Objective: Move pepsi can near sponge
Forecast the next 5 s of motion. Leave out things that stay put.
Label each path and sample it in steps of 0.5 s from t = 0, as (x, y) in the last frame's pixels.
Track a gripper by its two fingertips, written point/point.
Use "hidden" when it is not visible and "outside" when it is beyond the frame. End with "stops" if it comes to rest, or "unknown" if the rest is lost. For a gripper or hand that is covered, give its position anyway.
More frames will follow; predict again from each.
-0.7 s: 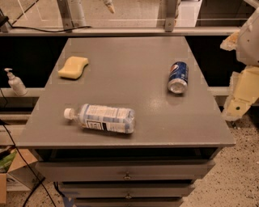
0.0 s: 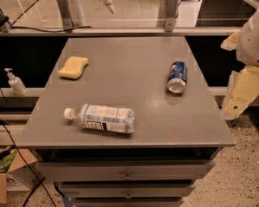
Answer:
blue pepsi can: (177, 78) (177, 77) (178, 77) (179, 78) (178, 78) (177, 77) (178, 78) (177, 77) (173, 76) (166, 70) (153, 56)
robot gripper: (227, 116)/(222, 46) (213, 102)/(216, 40) (205, 96)/(213, 40) (193, 91)/(207, 42) (171, 83)/(193, 42) (165, 83)/(188, 49) (164, 86)/(185, 61) (164, 86)/(182, 64) (162, 85)/(175, 67) (156, 79)/(165, 65) (144, 69)/(154, 51)

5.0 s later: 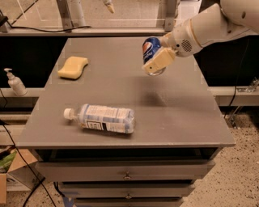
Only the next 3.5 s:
blue pepsi can: (153, 56) (144, 57) (134, 58) (123, 60) (108, 61) (94, 63) (88, 65) (86, 68)
robot gripper: (144, 69)/(154, 51) (135, 69)/(145, 51) (126, 70)/(136, 52) (114, 70)/(124, 54) (100, 71)/(109, 55) (85, 71)/(94, 57) (78, 73)/(87, 59) (76, 76)/(93, 56)

